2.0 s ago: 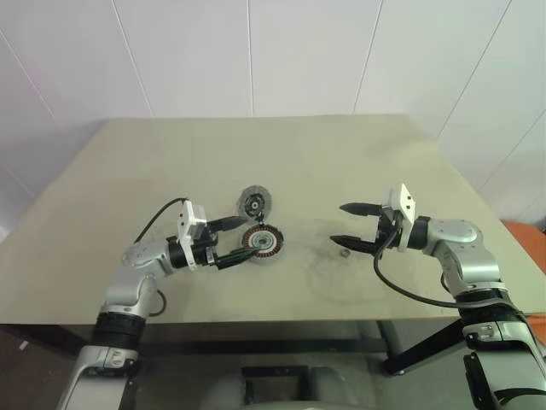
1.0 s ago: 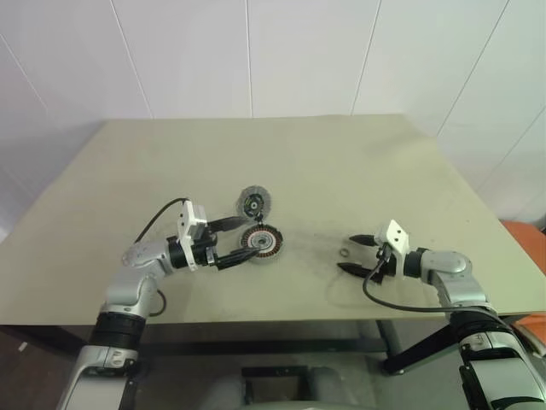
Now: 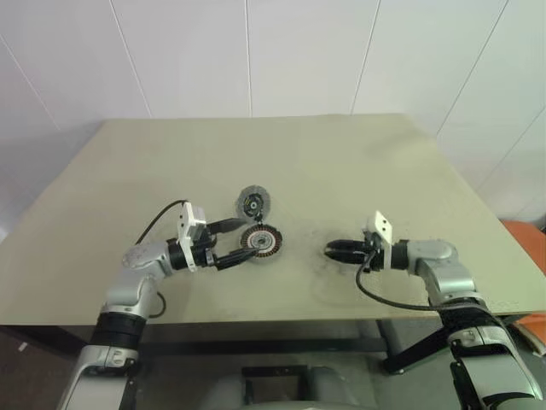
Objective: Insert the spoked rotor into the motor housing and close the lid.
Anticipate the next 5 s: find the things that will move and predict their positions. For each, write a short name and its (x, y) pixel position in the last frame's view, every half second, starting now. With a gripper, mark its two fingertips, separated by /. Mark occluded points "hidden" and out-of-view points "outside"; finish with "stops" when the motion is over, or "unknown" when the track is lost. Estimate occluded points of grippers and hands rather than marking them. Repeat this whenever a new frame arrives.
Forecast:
small metal ring: (328, 250) (277, 226) (265, 232) (258, 240) (255, 243) stops
left gripper: (247, 220)/(259, 249) (241, 231)/(252, 258) (229, 231)/(241, 258) (214, 231)/(229, 256) (209, 230)/(225, 255) (211, 229)/(228, 255) (211, 229)/(229, 255) (212, 229)/(229, 255) (213, 230)/(230, 255) stops
right gripper: (326, 246)/(324, 253) (273, 222)/(274, 231) (263, 228)/(262, 235) (257, 235)/(255, 241) (255, 238)/(253, 244) stops

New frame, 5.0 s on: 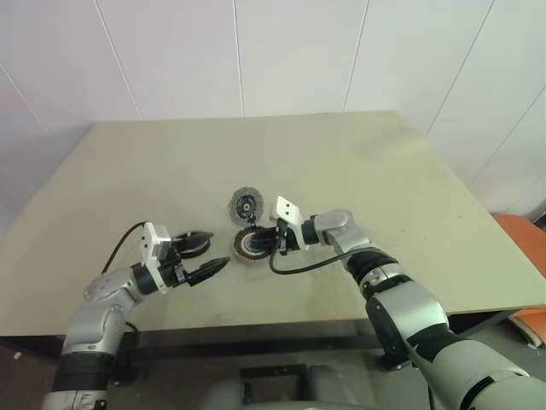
round motor lid with circuit board: (247, 206) (247, 206) (248, 206) (249, 206) (249, 205) (249, 205) (250, 207) (250, 205) (239, 206) (235, 208) (235, 208)
left gripper: (214, 234)/(230, 258) (214, 235)/(230, 259) (214, 235)/(230, 259) (215, 235)/(231, 259) (218, 234)/(234, 258) (219, 234)/(235, 258) (220, 235)/(235, 259) (223, 234)/(238, 258) stops
right gripper: (251, 238)/(249, 245) (251, 238)/(249, 245) (253, 228)/(249, 254) (253, 233)/(250, 245) (251, 237)/(249, 243) (251, 238)/(249, 243) (252, 240)/(250, 245) (253, 237)/(251, 242) (255, 231)/(254, 237) (250, 226)/(250, 235) (257, 222)/(253, 240)

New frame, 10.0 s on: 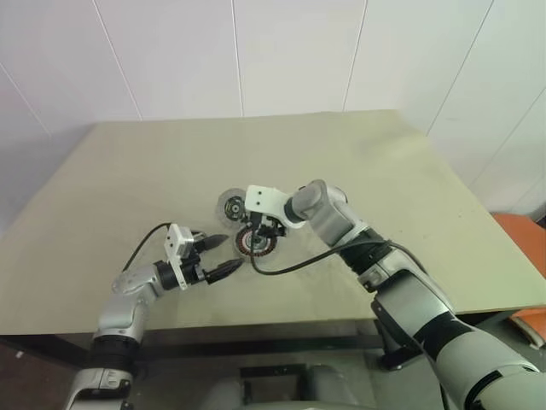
small metal ring: (255, 241) (255, 241) (255, 241) hidden (256, 238) (266, 233) (266, 233) (266, 233) (264, 233) (264, 233) hidden
motor housing with copper coils: (255, 242) (255, 242) (255, 242) (255, 236) (256, 239) (265, 235) stops
round motor lid with circuit board: (235, 208) (235, 208) (235, 208) (255, 201) (246, 203) (227, 218) (225, 221) (225, 221) (224, 221) (225, 221) (228, 219)
left gripper: (229, 237)/(244, 261) (229, 237)/(244, 261) (229, 235)/(244, 260) (229, 232)/(243, 256) (228, 232)/(242, 256) (227, 231)/(243, 255) (234, 231)/(244, 255) (232, 232)/(245, 261) (235, 224)/(245, 254) stops
right gripper: (254, 222)/(256, 237) (255, 223)/(255, 240) (253, 223)/(253, 241) (263, 218)/(255, 240) (263, 220)/(258, 241) (270, 218)/(264, 237) (270, 218)/(268, 239) stops

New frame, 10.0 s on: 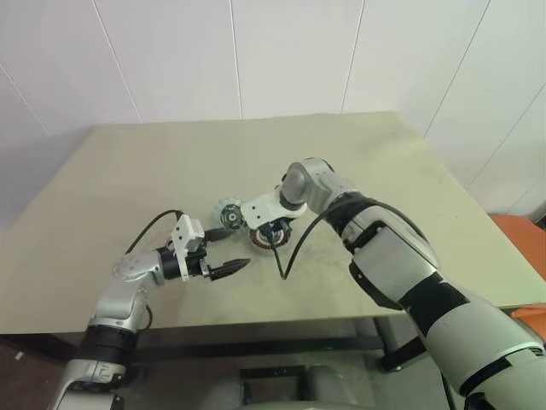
round motor lid with circuit board: (231, 217) (229, 218) (227, 218) (225, 219) stops
right gripper: (268, 225)/(270, 235) (264, 220)/(269, 236) (261, 220)/(265, 237) (262, 218)/(266, 237) (262, 218)/(265, 235) (261, 218)/(265, 233) (259, 218)/(265, 232) (258, 218)/(263, 233) (257, 218)/(262, 232) (256, 219)/(260, 232) (254, 218)/(255, 232)

